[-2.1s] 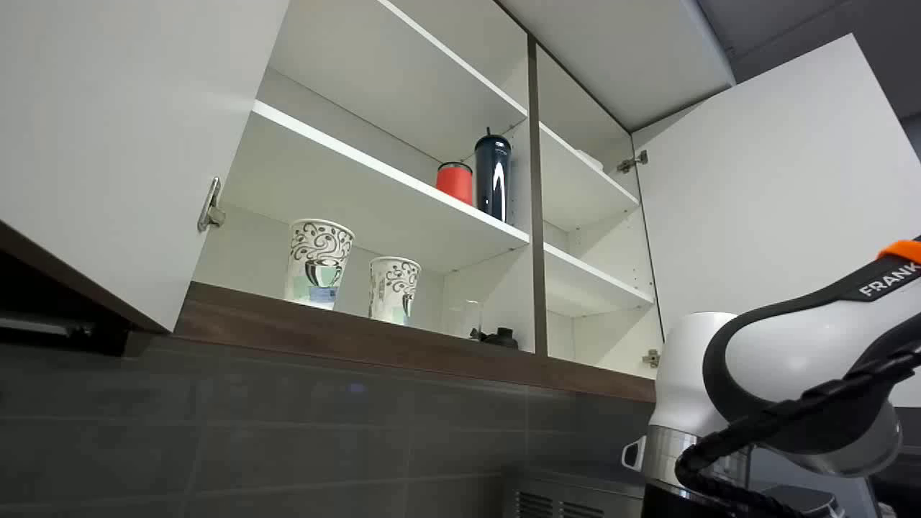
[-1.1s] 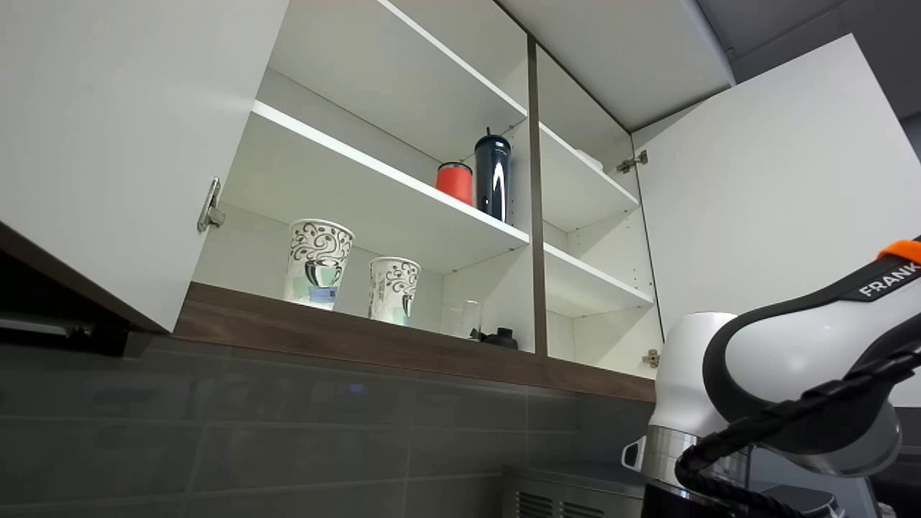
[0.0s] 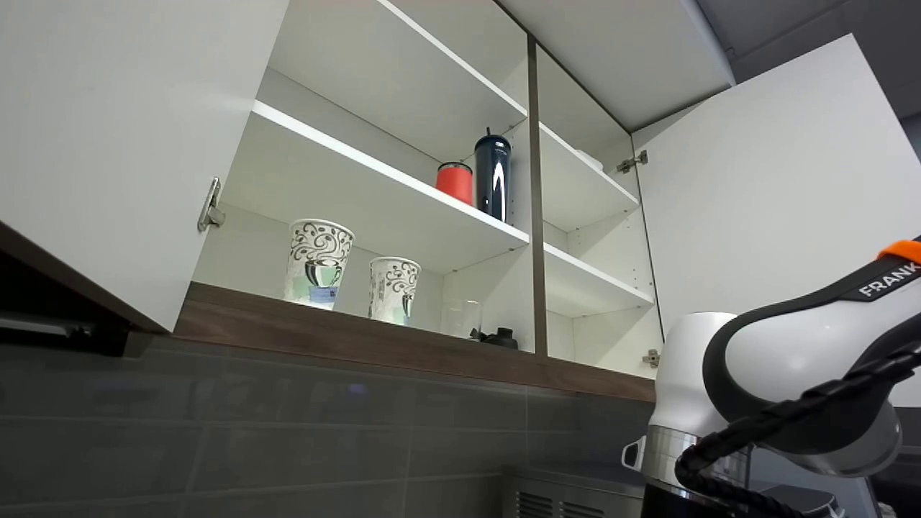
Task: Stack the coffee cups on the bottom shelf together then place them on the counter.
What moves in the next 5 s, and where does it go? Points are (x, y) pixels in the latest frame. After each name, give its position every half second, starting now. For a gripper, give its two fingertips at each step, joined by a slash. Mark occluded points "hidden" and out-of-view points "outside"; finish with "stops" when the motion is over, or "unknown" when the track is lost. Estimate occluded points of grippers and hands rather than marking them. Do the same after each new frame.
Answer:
gripper: outside outside outside outside (468, 411)/(434, 379) (454, 322)/(425, 274) (449, 309)/(418, 258) (443, 258)/(406, 207) (453, 249)/(410, 205) (434, 248)/(388, 204) (406, 236)/(359, 187)

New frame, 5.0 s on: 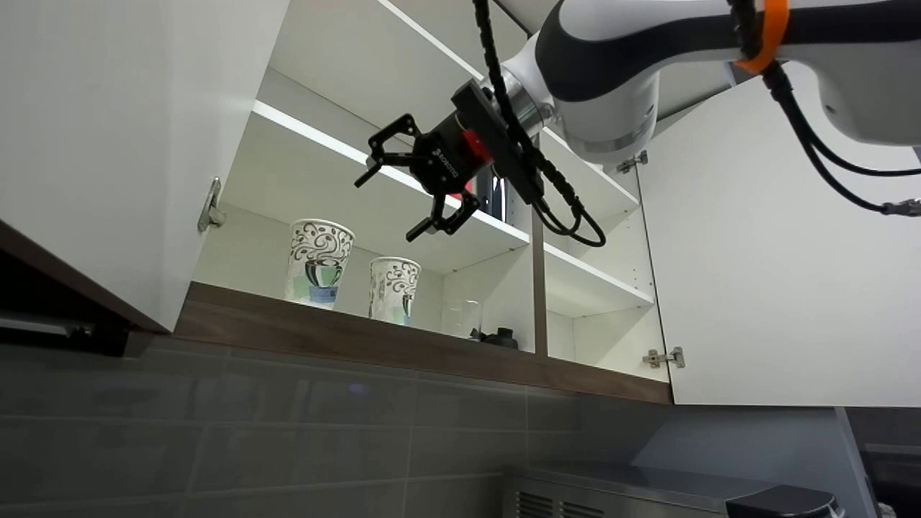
patterned paper coffee cup: (318, 265) (318, 265) (318, 265) (317, 264) (316, 256) (326, 231) (333, 213) (338, 210) (356, 198) (387, 201) (409, 210)
gripper: (406, 236)/(359, 187) (393, 247)/(344, 204) (382, 244)/(331, 204) (365, 250)/(331, 225) (355, 243)/(352, 241) (372, 237)/(371, 236) (369, 209)/(367, 207) (369, 210)/(367, 208) (382, 176)/(381, 175) (413, 176)/(411, 175) (435, 186)/(434, 186)

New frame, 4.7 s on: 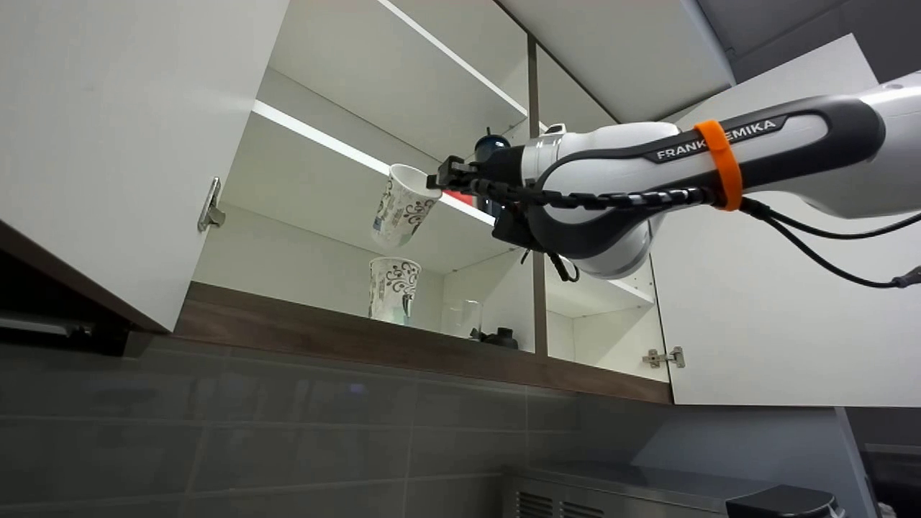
patterned paper coffee cup: (404, 207) (413, 214) (416, 225) (415, 227) (404, 228) (403, 248) (399, 284) (405, 286) stops
gripper: (427, 183)/(426, 182) (435, 188)/(433, 187) (438, 204)/(437, 204) (435, 203)/(433, 203) (426, 207)/(425, 206) (425, 220)/(422, 218) (433, 232)/(407, 220) (448, 235)/(408, 215) (456, 242)/(413, 220) (463, 259)/(418, 236) (456, 272)/(413, 247)

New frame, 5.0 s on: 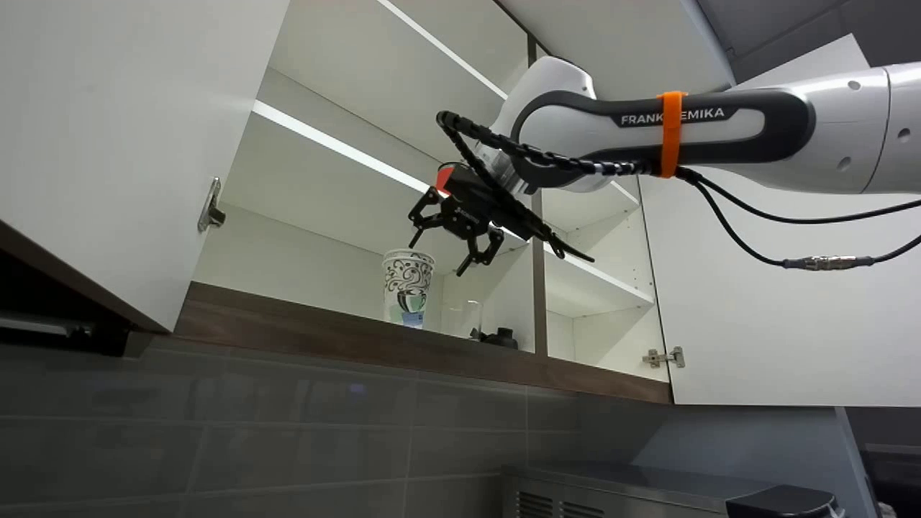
patterned paper coffee cup: (407, 288) (407, 288) (410, 274) (414, 259) (424, 257) (453, 294) (474, 318) (487, 345) (505, 429) (509, 493) (502, 517)
patterned paper coffee cup: (407, 294) (407, 294) (409, 280) (410, 265) (420, 265) (451, 303) (473, 326) (487, 354) (505, 440) (510, 500) (502, 517)
gripper: (456, 272)/(413, 247) (439, 274)/(412, 259) (432, 266)/(430, 265) (439, 260)/(437, 258) (451, 245)/(449, 243) (471, 278)/(469, 277) (496, 306)/(494, 305) (494, 306)/(492, 305) (520, 405)/(519, 405) (509, 467)/(507, 467) outside

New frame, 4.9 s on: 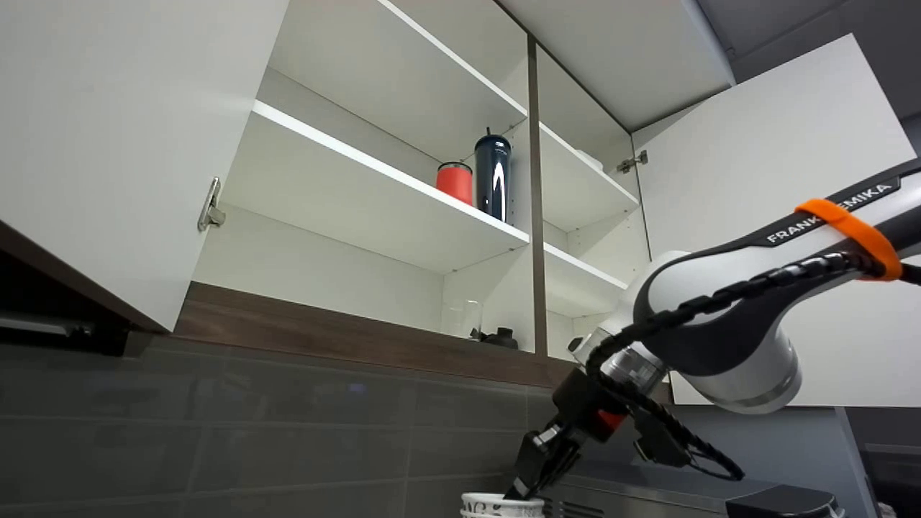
gripper: (509, 509)/(507, 510) outside outside outside outside outside outside outside outside outside outside

